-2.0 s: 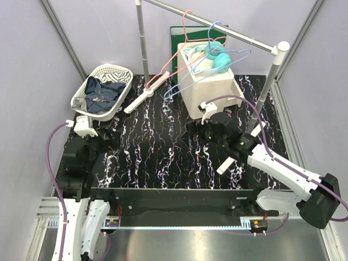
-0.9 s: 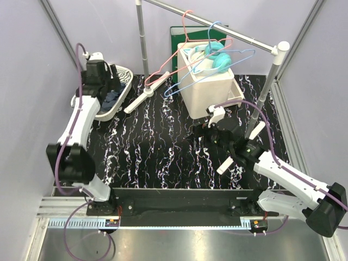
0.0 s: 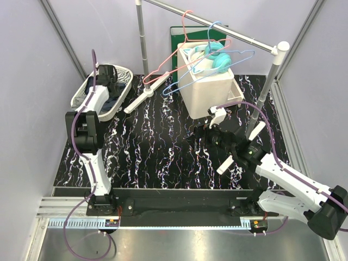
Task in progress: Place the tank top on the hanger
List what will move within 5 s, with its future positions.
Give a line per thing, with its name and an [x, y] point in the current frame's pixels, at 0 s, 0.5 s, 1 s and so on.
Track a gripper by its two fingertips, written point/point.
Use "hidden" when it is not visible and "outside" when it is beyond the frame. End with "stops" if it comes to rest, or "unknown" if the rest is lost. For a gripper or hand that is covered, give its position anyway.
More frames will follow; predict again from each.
navy blue tank top: [102, 95] [102, 94] [101, 87] [112, 90] [132, 143] [140, 164] [142, 166] [142, 166] [142, 166] [143, 166] [142, 157]
robot's left gripper: [103, 98]/[114, 95] [107, 95]/[107, 95] [82, 54]/[82, 54] [83, 44]/[83, 44] [109, 87]/[109, 87] [155, 143]/[155, 143] [136, 148]/[154, 147] [115, 147]/[132, 139] [112, 152]/[125, 141] [118, 150]/[122, 146] [118, 122]/[118, 122]
robot's right gripper: [187, 139]/[203, 134] [186, 140]/[202, 134] [186, 141]/[202, 135] [185, 142]/[201, 137] [183, 144]/[199, 138] [183, 149]/[198, 144] [172, 152]/[187, 149] [160, 146]/[173, 143] [156, 146]/[168, 144] [158, 145]/[160, 145] [167, 139]/[167, 139]

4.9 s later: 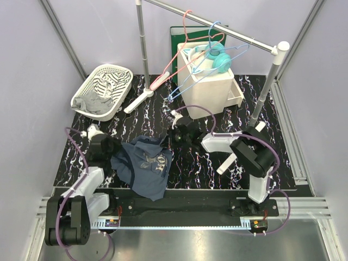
navy blue tank top: [143, 166] [140, 138] [146, 147] [150, 154] stops
robot's left gripper: [120, 140]/[120, 140] [118, 87]/[118, 87] [143, 105]/[143, 105] [144, 148]/[154, 151] [136, 151]/[151, 154] stops
robot's right gripper: [162, 145]/[162, 145] [185, 125]/[185, 125] [201, 128]/[201, 128] [203, 147]/[208, 146] [196, 147]/[210, 145] [195, 105]/[212, 103] [189, 69]/[210, 71] [196, 64]/[212, 67] [210, 69]/[212, 69] [215, 64]/[215, 64] [213, 62]/[219, 63]

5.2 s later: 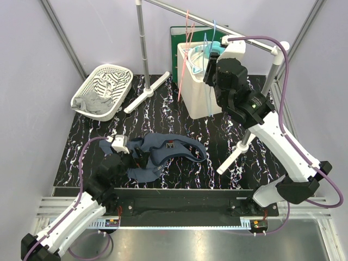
light blue wire hanger: [210, 65] [210, 65] [211, 65] [215, 60] [219, 79] [216, 99] [208, 121] [200, 142] [195, 156] [193, 160] [190, 161]
robot's left gripper: [133, 151]/[149, 152] [133, 151]/[149, 152] [133, 151]/[149, 152] [133, 151]/[149, 152] [133, 151]/[149, 152] [133, 150]/[149, 151] [135, 153]/[150, 153] [140, 153]/[152, 153] [145, 151]/[145, 151] [138, 141]/[138, 141] [142, 142]/[142, 142]
robot's right gripper: [208, 65]/[218, 66] [203, 70]/[212, 71] [210, 72]/[210, 72] [215, 66]/[215, 66] [218, 78]/[218, 78] [221, 108]/[221, 108] [216, 129]/[216, 129] [206, 145]/[206, 145] [202, 158]/[202, 158] [203, 163]/[203, 163] [198, 164]/[198, 164]

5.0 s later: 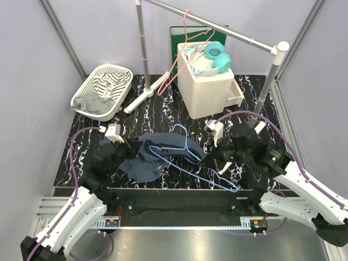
light blue wire hanger: [190, 161] [182, 160] [176, 157] [175, 153] [175, 153] [174, 152] [169, 148] [164, 143] stops
robot's left gripper: [141, 142]/[141, 142] [147, 141]/[147, 141] [154, 134]/[154, 134] [154, 131]/[154, 131] [131, 129]/[147, 133] [123, 128]/[141, 131] [134, 123]/[150, 130] [144, 122]/[160, 130] [122, 133]/[140, 132] [127, 129]/[141, 129] [134, 127]/[137, 127]
robot's right gripper: [199, 164]/[199, 164] [191, 163]/[191, 163] [184, 159]/[184, 159] [184, 156]/[184, 156] [185, 156]/[185, 156] [184, 155]/[184, 155] [177, 151]/[177, 151] [170, 147]/[170, 147] [174, 143]/[174, 143] [174, 145]/[174, 145] [175, 147]/[175, 147]

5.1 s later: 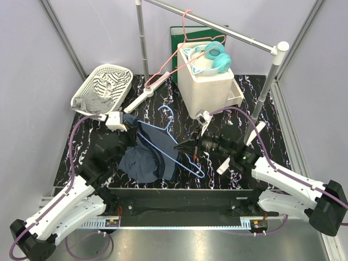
light blue wire hanger: [165, 142] [164, 142] [160, 141] [159, 140] [158, 140] [156, 140] [151, 140] [146, 140] [141, 141] stops
robot's left gripper: [135, 127]/[136, 127] [141, 128]/[141, 128] [157, 130]/[157, 130] [139, 127]/[154, 133] [146, 124]/[161, 130] [156, 121]/[164, 125] [155, 121]/[156, 122] [147, 122]/[147, 122] [142, 123]/[143, 123] stops
robot's right gripper: [174, 147]/[174, 147] [172, 147]/[172, 147] [168, 145]/[168, 145] [167, 145]/[167, 145] [166, 145]/[166, 145] [164, 145]/[164, 145] [161, 143]/[168, 137] [179, 140]/[191, 134] [167, 174]/[179, 168] [165, 173]/[176, 171] [179, 164]/[179, 164]

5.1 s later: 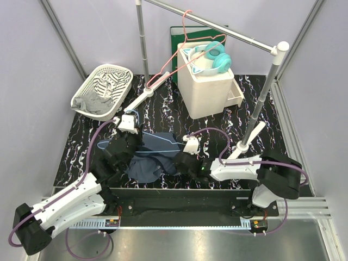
navy blue tank top: [145, 156] [147, 155] [148, 155] [147, 154] [145, 154] [143, 155] [143, 155] [141, 156] [141, 157] [144, 155] [154, 145]
light blue wire hanger: [140, 141] [141, 141] [141, 141] [141, 141] [140, 142] [139, 142] [141, 142] [149, 146] [154, 151] [159, 148] [179, 130]
robot's left gripper: [140, 123]/[141, 123] [139, 124]/[140, 124] [139, 125]/[140, 125] [140, 125]/[140, 125] [140, 125]/[141, 125] [137, 125]/[138, 125] [140, 126]/[140, 126] [148, 130]/[148, 130] [152, 132]/[153, 133] [144, 127]/[161, 138] [137, 124]/[155, 133]
robot's right gripper: [180, 163]/[180, 163] [195, 151]/[195, 151] [198, 148]/[198, 148] [186, 146]/[186, 146] [165, 142]/[165, 142] [154, 144]/[162, 140] [164, 144]/[180, 132] [173, 160]/[186, 144] [168, 164]/[173, 155] [172, 160]/[172, 160] [185, 143]/[185, 143]

